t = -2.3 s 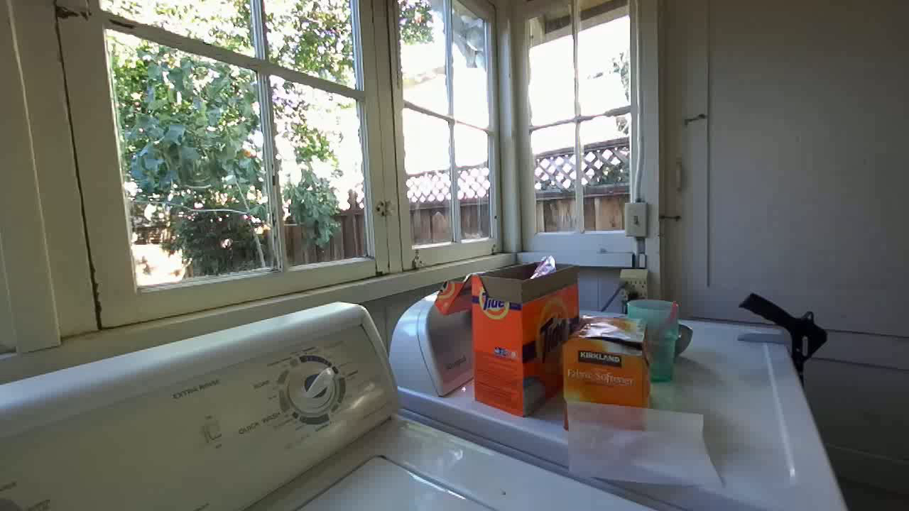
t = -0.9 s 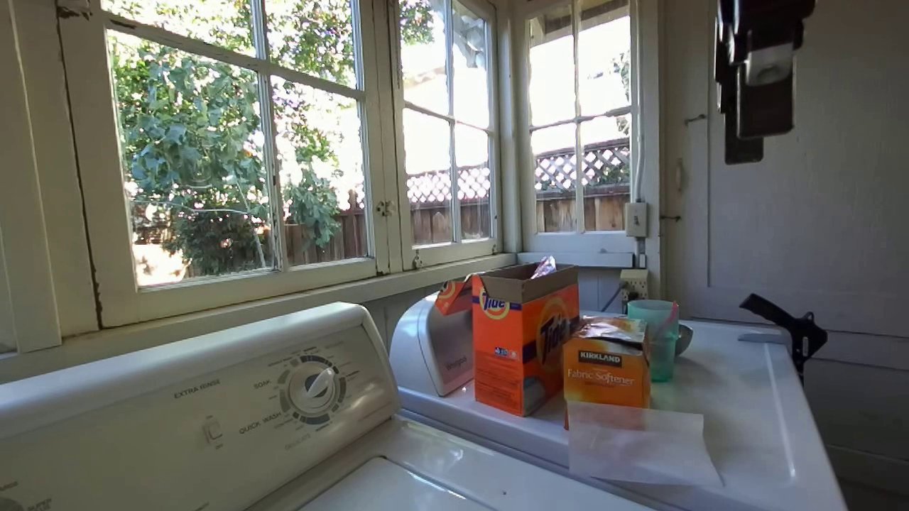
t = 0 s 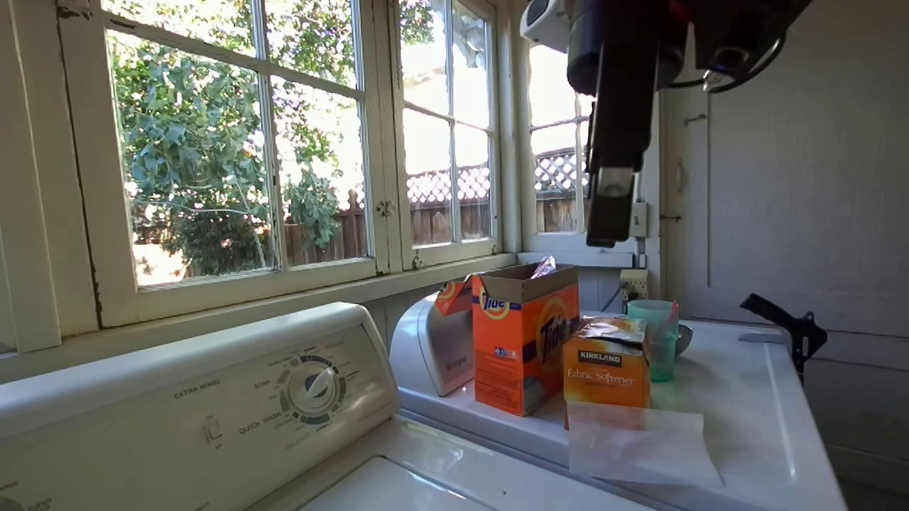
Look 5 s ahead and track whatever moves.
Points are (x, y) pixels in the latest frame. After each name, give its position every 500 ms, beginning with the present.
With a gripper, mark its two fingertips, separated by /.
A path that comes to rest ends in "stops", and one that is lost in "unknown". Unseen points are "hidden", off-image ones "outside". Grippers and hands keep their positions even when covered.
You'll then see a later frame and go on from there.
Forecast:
gripper: (601, 247)/(610, 242) (539, 299)/(545, 307) (457, 356)/(443, 364) (370, 463)/(307, 506) outside outside outside outside outside outside outside

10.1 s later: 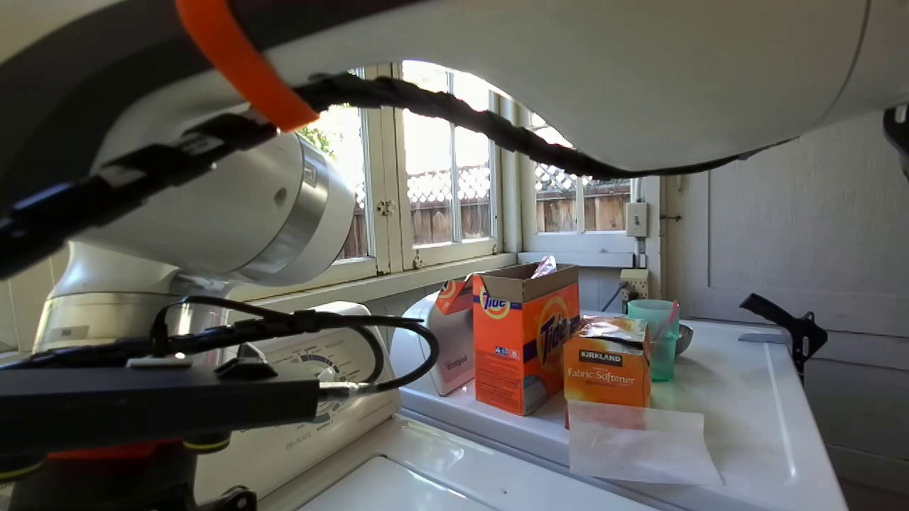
orange and blue bowl: hidden hidden hidden hidden hidden hidden hidden (325, 497) (332, 486) (339, 477) (339, 477)
gripper: outside outside outside outside outside outside outside (400, 507)/(393, 507) (390, 488)/(385, 487) (395, 497)/(376, 493) (433, 445)/(363, 440)

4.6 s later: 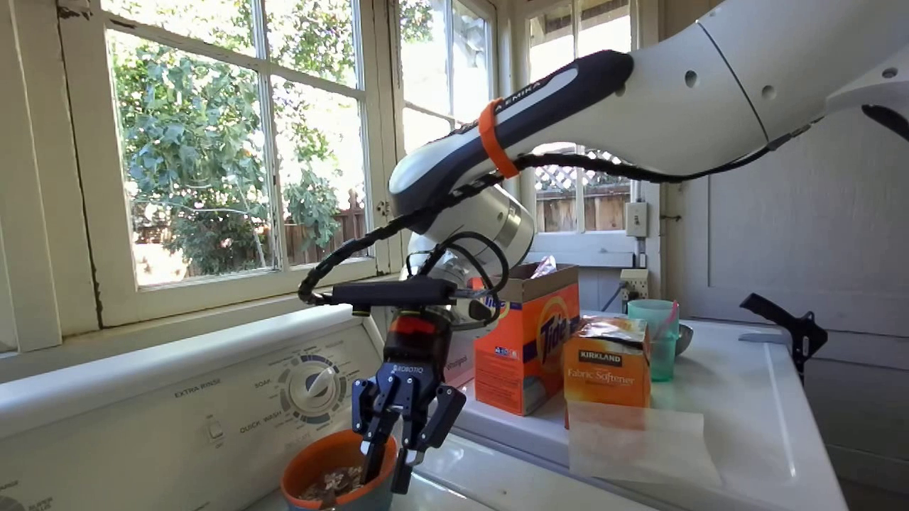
gripper: (401, 495)/(374, 489) (450, 426)/(366, 426) (550, 351)/(443, 385) (615, 346)/(524, 393) (605, 355)/(527, 400) (617, 366)/(581, 407) (620, 370)/(594, 411) (601, 355)/(604, 406) (619, 366)/(633, 419) (640, 392)/(667, 453) (667, 385)/(698, 448)

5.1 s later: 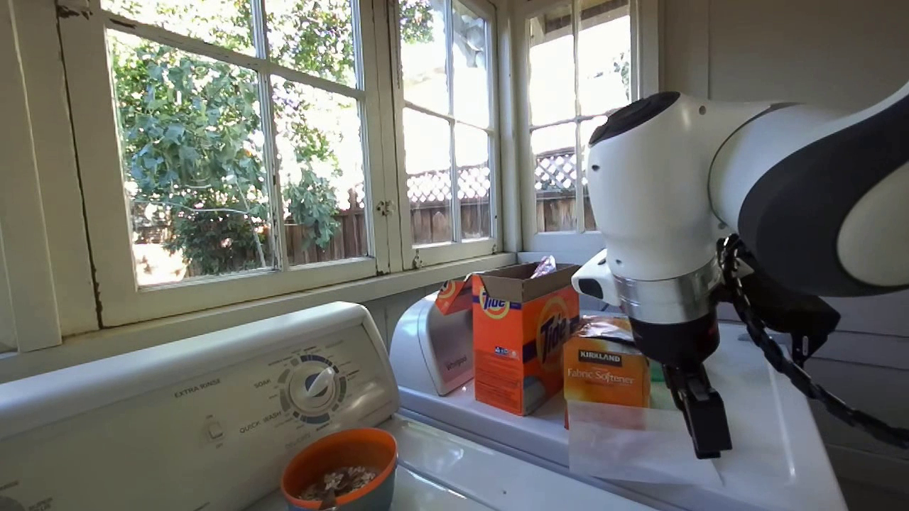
white dryer sheet: (641, 443) (641, 443) (641, 443) (641, 443) (641, 443) (641, 449) (637, 450) (631, 438) (610, 401) (589, 386) (569, 407)
gripper: (674, 387)/(704, 451) (706, 396)/(733, 462) (688, 389)/(705, 448) (686, 415)/(691, 466) (684, 421)/(674, 464) (673, 432)/(657, 466) (659, 457)/(652, 469) (652, 456)/(652, 457) (628, 397)/(628, 397) (600, 402)/(600, 402) (575, 406)/(575, 407)

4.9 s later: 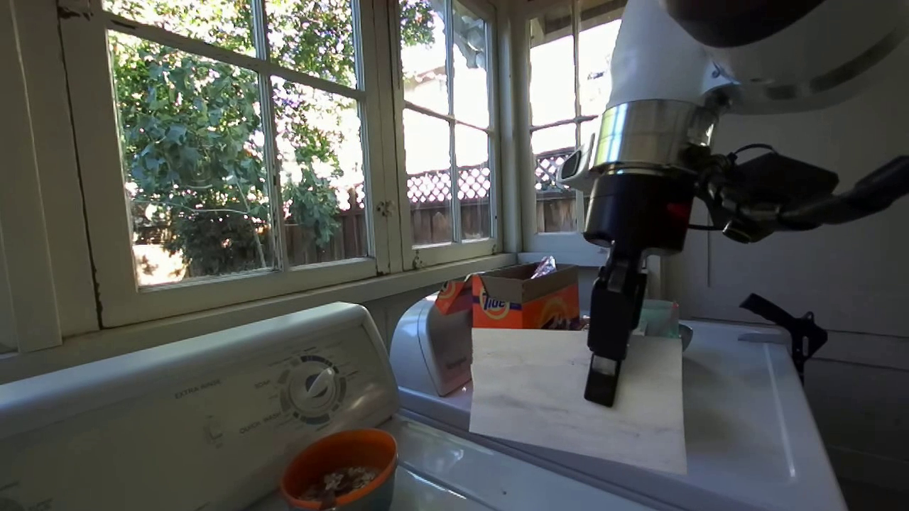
white dryer sheet: (579, 395) (539, 439) (498, 484) hidden hidden hidden hidden hidden hidden hidden hidden
gripper: (600, 403)/(599, 403) (484, 453)/(483, 454) outside outside outside outside outside outside outside outside outside

